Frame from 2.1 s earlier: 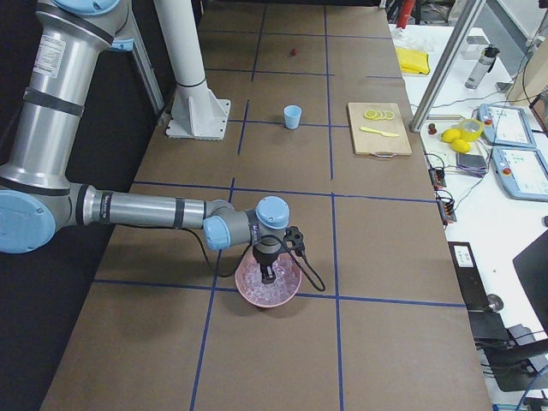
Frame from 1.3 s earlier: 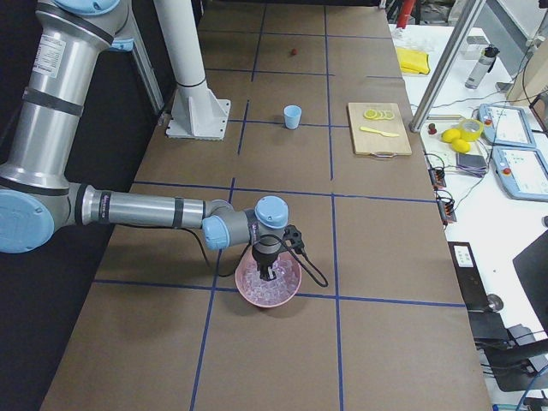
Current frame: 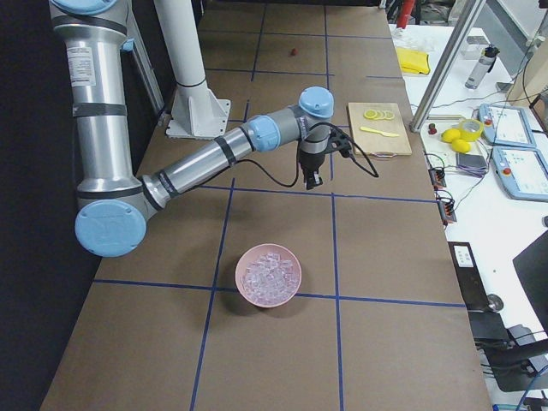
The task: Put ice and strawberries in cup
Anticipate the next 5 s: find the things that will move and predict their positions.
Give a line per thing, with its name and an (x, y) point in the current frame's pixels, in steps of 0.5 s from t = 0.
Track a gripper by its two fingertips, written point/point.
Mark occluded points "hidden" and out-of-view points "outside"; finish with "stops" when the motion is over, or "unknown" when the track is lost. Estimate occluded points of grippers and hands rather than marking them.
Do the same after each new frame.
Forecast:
clear ice cube: (313, 186) (318, 155) (313, 130) (303, 109) (299, 107) (295, 108) (293, 108) hidden hidden hidden hidden
right gripper: (309, 188)/(319, 185) (314, 157)/(322, 154) (311, 131)/(316, 128) (302, 110)/(304, 107) (298, 109)/(300, 105) (295, 109)/(296, 105) (293, 110)/(294, 106) (298, 115)/(299, 111) (311, 129)/(312, 124) (324, 143)/(326, 137) (334, 155)/(338, 149)

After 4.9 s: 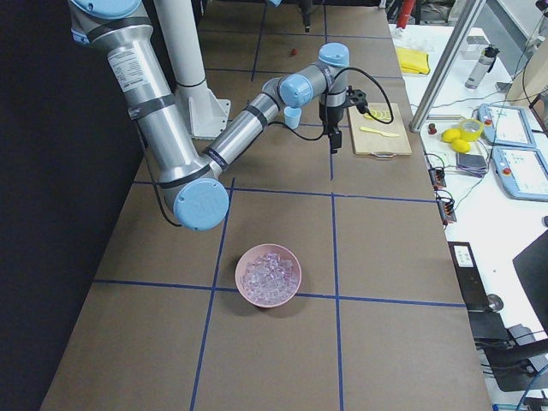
right gripper: (334, 153)/(337, 147) (335, 161)/(340, 155) (337, 168)/(342, 162) (337, 168)/(342, 162) (337, 168)/(342, 162) (337, 168)/(342, 162) (336, 168)/(341, 162) (336, 168)/(341, 162) (336, 169)/(341, 163) (336, 172)/(342, 166) (338, 184)/(344, 178)
left gripper: (307, 32)/(307, 28) (303, 43)/(302, 40) (300, 54)/(297, 51) (298, 55)/(296, 51) (298, 54)/(295, 51) (297, 54)/(295, 51) (295, 52)/(293, 49) (293, 50)/(291, 46) (291, 47)/(289, 44) (293, 43)/(291, 40) (296, 44)/(293, 42)

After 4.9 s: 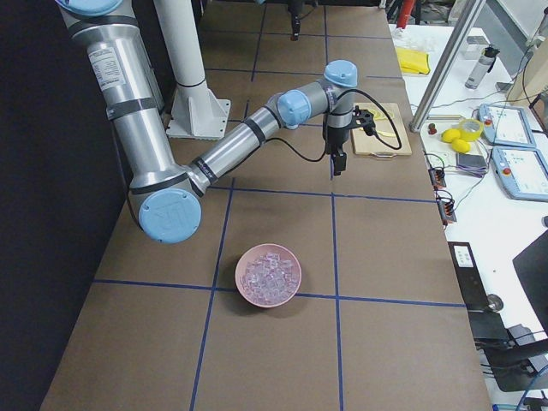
red strawberry: (294, 39) (296, 58) (297, 78) (296, 92) (293, 105) hidden hidden hidden hidden hidden hidden
right gripper: (337, 176)/(342, 170) (343, 215)/(350, 210) (350, 254)/(357, 250) (352, 268)/(359, 263) (352, 273)/(359, 269) (352, 274)/(359, 270) (350, 277)/(356, 274) (346, 282)/(353, 279) (342, 289)/(349, 287) (336, 298)/(343, 297) (319, 296)/(326, 296)
left gripper: (295, 40)/(293, 38) (297, 60)/(295, 57) (299, 79)/(297, 76) (297, 94)/(295, 90) (294, 107)/(292, 104) (294, 111)/(293, 107) (299, 101)/(298, 96) (306, 85)/(304, 81) (313, 66)/(312, 62) (322, 44)/(320, 40) outside

